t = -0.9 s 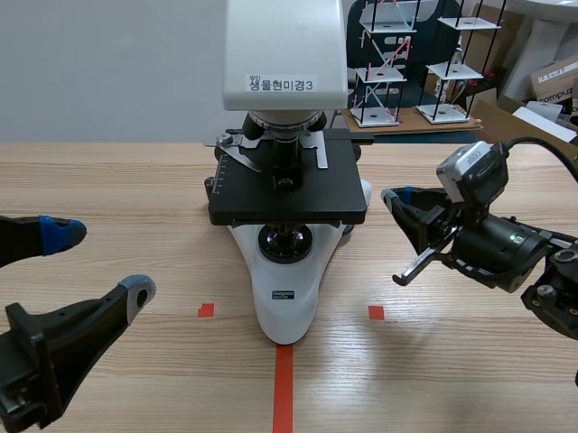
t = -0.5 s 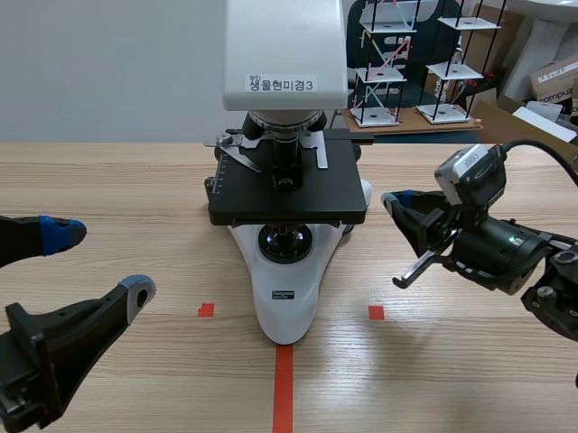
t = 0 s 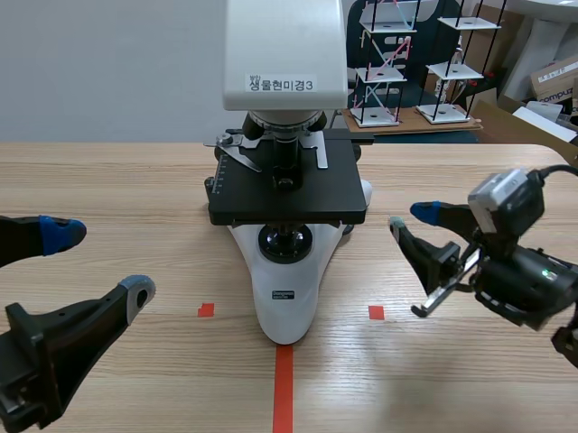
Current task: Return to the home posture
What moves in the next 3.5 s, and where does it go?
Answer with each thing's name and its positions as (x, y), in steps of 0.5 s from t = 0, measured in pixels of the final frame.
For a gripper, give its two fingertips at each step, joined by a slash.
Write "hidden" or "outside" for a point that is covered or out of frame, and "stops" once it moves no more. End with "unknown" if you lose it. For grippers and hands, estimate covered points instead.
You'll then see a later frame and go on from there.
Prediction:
right gripper: (412, 209)/(394, 221) (499, 204)/(427, 256) stops

